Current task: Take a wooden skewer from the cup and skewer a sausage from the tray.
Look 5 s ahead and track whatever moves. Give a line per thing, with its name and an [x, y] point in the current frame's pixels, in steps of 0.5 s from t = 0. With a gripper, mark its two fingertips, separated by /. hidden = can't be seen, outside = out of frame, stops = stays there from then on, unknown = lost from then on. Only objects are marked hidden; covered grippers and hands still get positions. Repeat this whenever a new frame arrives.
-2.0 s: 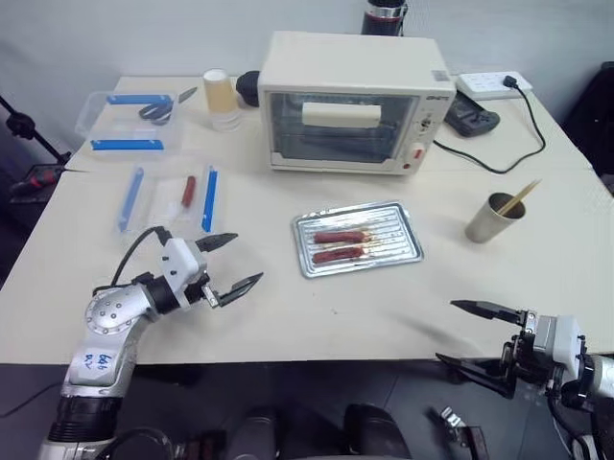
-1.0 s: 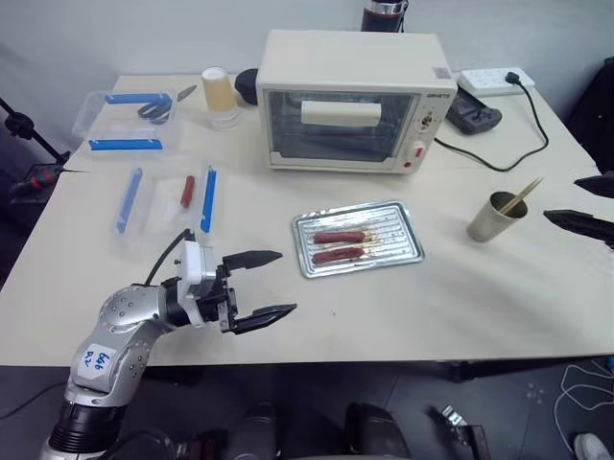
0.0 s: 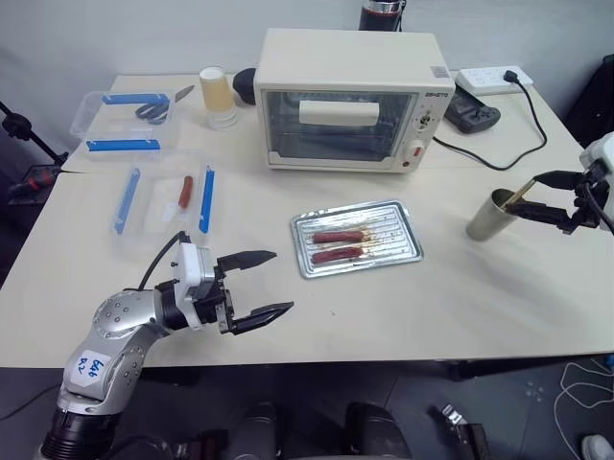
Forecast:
wooden skewer: [504, 206] [503, 204] [503, 204] [505, 206] [510, 215] [510, 216] [510, 216] [511, 217] [511, 208] [519, 190] [504, 163]
left gripper: [277, 254]/[295, 303] [276, 253]/[294, 302] [276, 252]/[294, 301] [275, 252]/[294, 300] [275, 252]/[294, 300] [275, 252]/[294, 300] [278, 256]/[296, 303] [279, 253]/[297, 300] [280, 252]/[299, 299] [283, 253]/[302, 301] [287, 237]/[307, 284]
right gripper: [532, 177]/[501, 207] [534, 164]/[504, 193] [524, 169]/[496, 198] [519, 180]/[495, 208] [521, 195]/[499, 226] [526, 187]/[502, 223] [527, 195]/[516, 221] [525, 210]/[522, 219] [526, 197]/[525, 203] [538, 178]/[536, 184] [529, 147]/[528, 154]

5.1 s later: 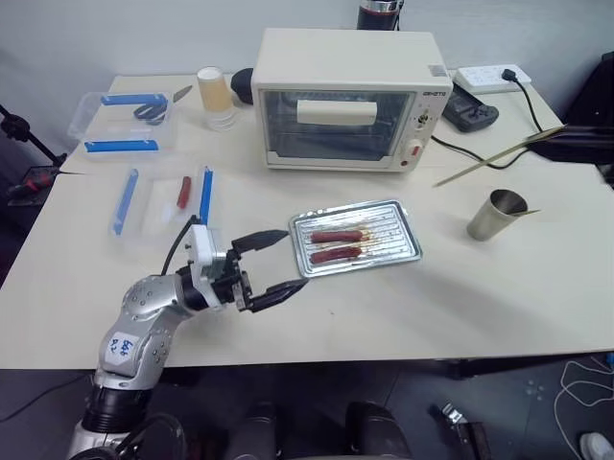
wooden skewer: [499, 156] [426, 186] [381, 202] [352, 204] [316, 217] [320, 245] [332, 253] [332, 253] [332, 254] [333, 254] [325, 255]
left gripper: [289, 232]/[309, 280] [316, 217]/[331, 251] [344, 207]/[353, 226] [350, 206]/[353, 214] [315, 219]/[317, 225] [313, 248]/[316, 254] [325, 253]/[328, 261] [326, 250]/[330, 263] [326, 247]/[331, 266] [328, 247]/[333, 264] [321, 252]/[324, 259]
right gripper: [526, 139]/[525, 146] [453, 168]/[451, 175] [410, 185]/[409, 191] [391, 200]/[391, 208] [397, 215]/[401, 237] [390, 209]/[397, 257] [354, 227]/[367, 278] [355, 235]/[362, 269] [356, 243]/[356, 260] [357, 246]/[354, 257] [368, 242]/[368, 264]

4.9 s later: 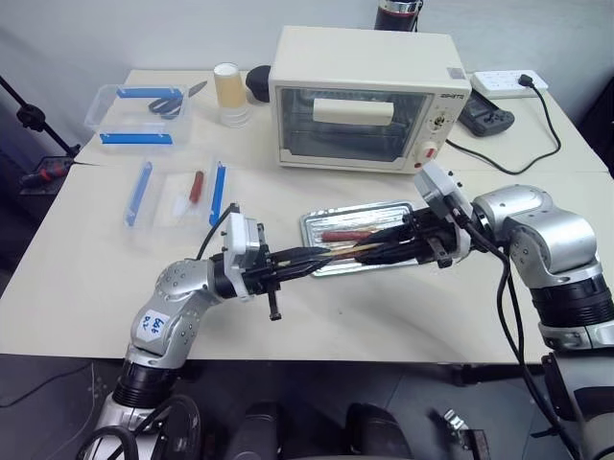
wooden skewer: [334, 253] [284, 262] [213, 273] [211, 274] [212, 275] [218, 273] [272, 285] [272, 284] [272, 284] [273, 286] [283, 284]
red sausage: [338, 255] [338, 255] [338, 255] [338, 255] [338, 255] [338, 255] [336, 259] [342, 263] [343, 264] [348, 265] [347, 267]
left gripper: [330, 250]/[333, 258] [282, 259]/[284, 265] [223, 265]/[225, 271] [221, 267]/[224, 272] [222, 268]/[224, 273] [229, 264]/[232, 269] [272, 281]/[273, 287] [271, 280]/[273, 287] [272, 281]/[273, 287] [272, 282]/[274, 288] [281, 281]/[283, 287]
right gripper: [356, 244]/[354, 259] [393, 234]/[396, 276] [363, 225]/[361, 261] [336, 237]/[336, 262] [319, 242]/[319, 264] [321, 250]/[320, 264] [319, 256]/[321, 267] [325, 260]/[327, 272] [326, 262]/[328, 273] stops

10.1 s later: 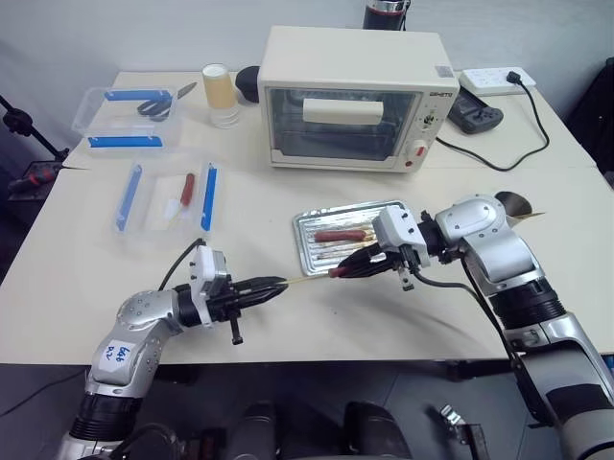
wooden skewer: [288, 282] [289, 282] [291, 283] [293, 285] [293, 285] [293, 286] [293, 287] [294, 286] [296, 285] [299, 283] [306, 281]
left gripper: [286, 279]/[288, 286] [287, 279]/[289, 286] [289, 280]/[291, 287] [290, 282]/[292, 288] [290, 282]/[292, 289] [290, 283]/[292, 290] [290, 284]/[292, 290] [291, 283]/[293, 289] [294, 282]/[296, 288] [296, 280]/[298, 287] [302, 278]/[304, 285]

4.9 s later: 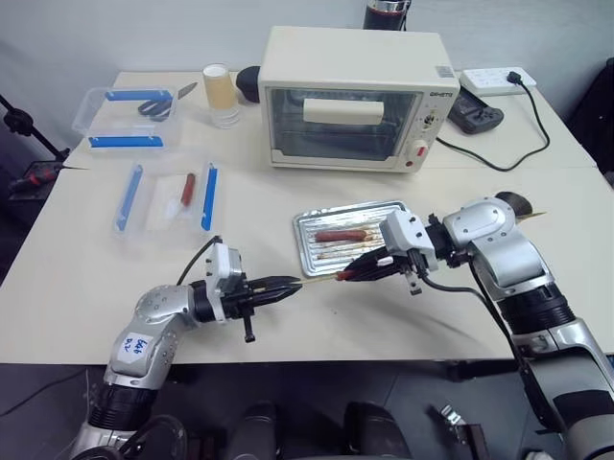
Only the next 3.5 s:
wooden skewer: [304, 282] [312, 277] [307, 277] [296, 281] [273, 277] [233, 249] [193, 222] [179, 215]
red sausage: [364, 273] [366, 271] [354, 273] [337, 277] [310, 269] [250, 239] [191, 208] [170, 195]
left gripper: [300, 279]/[302, 286] [309, 274]/[311, 281] [305, 274]/[306, 281] [294, 277]/[295, 284] [271, 275]/[272, 281] [213, 233]/[232, 239] [156, 191]/[193, 197] [157, 197]/[201, 227]
right gripper: [344, 269]/[346, 281] [349, 266]/[350, 278] [353, 260]/[357, 282] [356, 256]/[364, 290] [370, 241]/[382, 296] [385, 227]/[382, 280] [400, 214]/[383, 264] [407, 219]/[388, 269]

